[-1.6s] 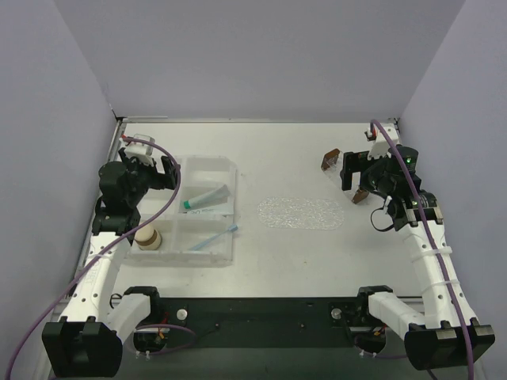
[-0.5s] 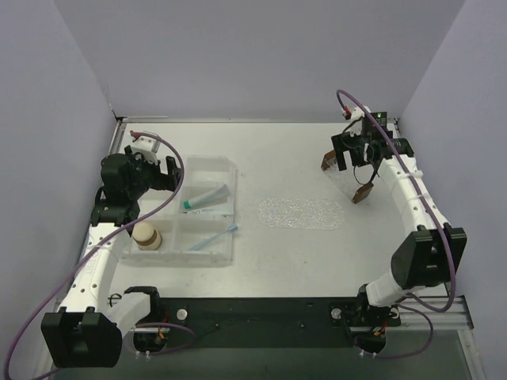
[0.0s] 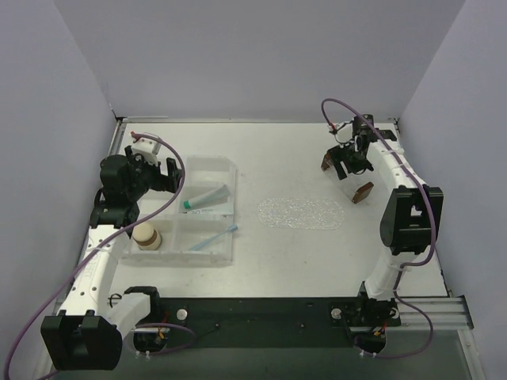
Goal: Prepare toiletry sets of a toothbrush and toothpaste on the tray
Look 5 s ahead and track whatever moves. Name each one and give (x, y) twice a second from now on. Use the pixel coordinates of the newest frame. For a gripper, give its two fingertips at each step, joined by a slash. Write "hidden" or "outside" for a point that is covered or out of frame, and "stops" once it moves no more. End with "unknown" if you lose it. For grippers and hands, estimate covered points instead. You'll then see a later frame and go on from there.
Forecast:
clear holder with brown wooden ends: (346, 176) (347, 176) (347, 176) (337, 181) (317, 190) (299, 198) (292, 203) (291, 208) stops
robot's right gripper: (340, 178)/(358, 169) (338, 179)/(349, 172) (340, 179)/(344, 176) (341, 183)/(345, 179) (323, 182)/(325, 176) (299, 205)/(299, 199) (292, 210)/(291, 204) (291, 215)/(290, 209) stops

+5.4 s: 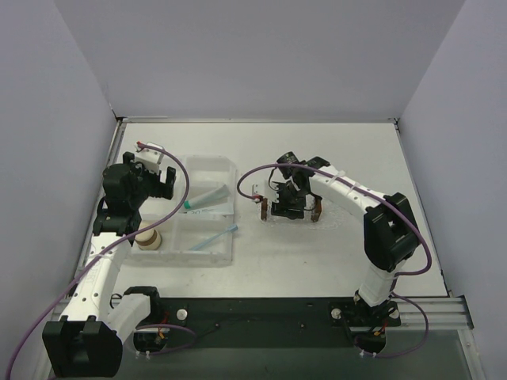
cream cup with brown band: (147, 236) (147, 236) (147, 236) (147, 236) (147, 236) (146, 236) (145, 234) (142, 217) (160, 185) (181, 171) (200, 170)
robot's left gripper: (148, 166)/(175, 176) (148, 174)/(172, 188) (144, 202)/(163, 220) (133, 222)/(153, 236) (133, 224)/(153, 236) (135, 226)/(155, 237) (137, 228)/(154, 237) (128, 204)/(147, 216) (140, 178)/(160, 191) (174, 160)/(186, 174) (193, 158)/(202, 174)
robot's right gripper: (291, 218)/(290, 203) (288, 208)/(290, 188) (284, 207)/(293, 181) (287, 218)/(296, 191) (287, 220)/(295, 193) (286, 221)/(294, 193) (287, 221)/(295, 193) (281, 206)/(293, 178) (263, 191)/(277, 166) (248, 184)/(252, 165) (233, 178)/(235, 166)

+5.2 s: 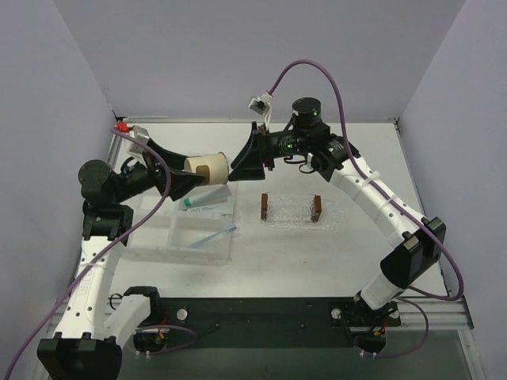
cream cup with brown band: (207, 169) (209, 169) (211, 170) (244, 164) (294, 165) (322, 176) (338, 189) (339, 200) (336, 203) stops
robot's left gripper: (196, 160)/(205, 175) (200, 160)/(209, 175) (202, 165)/(211, 180) (195, 164)/(209, 178) (187, 166)/(205, 179) (184, 171)/(202, 186) (184, 173)/(202, 189) (184, 176)/(202, 191) stops
robot's right gripper: (228, 178)/(230, 166) (218, 178)/(218, 171) (219, 180)/(219, 179) (244, 168)/(244, 166) (296, 173)/(298, 171) (326, 181)/(329, 179) (336, 198)/(338, 196) (333, 207)/(336, 205) (331, 211)/(333, 209) stops

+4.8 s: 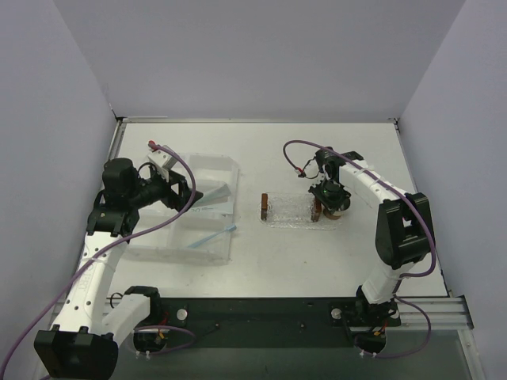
robot's left gripper: (185, 177)/(202, 193) (185, 177)/(202, 193) (185, 177)/(202, 193) (185, 178)/(202, 193) (185, 178)/(202, 194) (184, 178)/(202, 193) (184, 171)/(202, 185) (204, 177)/(218, 192) (214, 185)/(224, 198) (210, 183)/(220, 196) (209, 187)/(219, 200)
robot's right gripper: (331, 214)/(333, 212) (330, 216)/(332, 214) (330, 215)/(332, 212) (329, 215)/(333, 212) (327, 216)/(333, 209) (329, 202)/(338, 194) (321, 187)/(331, 179) (311, 193)/(320, 185) (308, 195)/(317, 187) stops

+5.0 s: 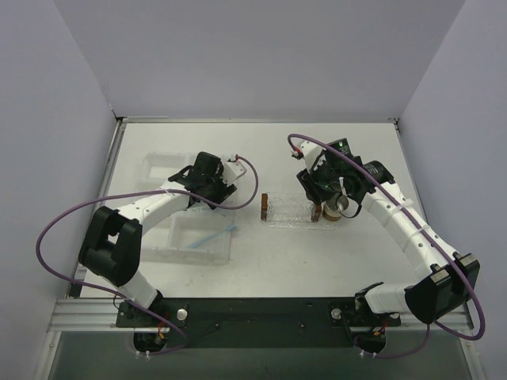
robot's left gripper: (209, 187)/(219, 200) (210, 190)/(219, 202) (210, 191)/(219, 202) (212, 192)/(220, 204) (214, 198)/(217, 203) (215, 200)/(215, 200) (211, 191)/(214, 195) (224, 195)/(230, 202) (229, 208)/(235, 215) stops
robot's right gripper: (308, 197)/(316, 189) (308, 197)/(316, 189) (307, 198)/(315, 190) (307, 198)/(315, 190) (306, 199)/(314, 191) (306, 200)/(314, 192) (295, 202)/(304, 193) (304, 185)/(314, 180) (325, 183)/(336, 179) (324, 185)/(335, 181) (323, 187)/(334, 183)

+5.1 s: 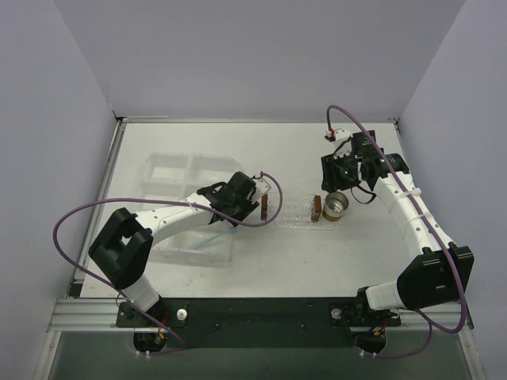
robot's left gripper: (229, 207)/(238, 217) (228, 206)/(237, 216) (231, 207)/(233, 211) (230, 204)/(230, 204) (224, 179)/(224, 179) (208, 163)/(208, 163) (223, 176)/(227, 182) (229, 194)/(240, 209) (223, 198)/(234, 212) (222, 199)/(232, 213) (223, 202)/(230, 211)
robot's right gripper: (323, 187)/(334, 184) (322, 188)/(333, 184) (321, 190)/(332, 186) (321, 190)/(331, 186) (319, 185)/(330, 181) (304, 175)/(314, 170) (298, 180)/(307, 175) (300, 184)/(309, 179) stops

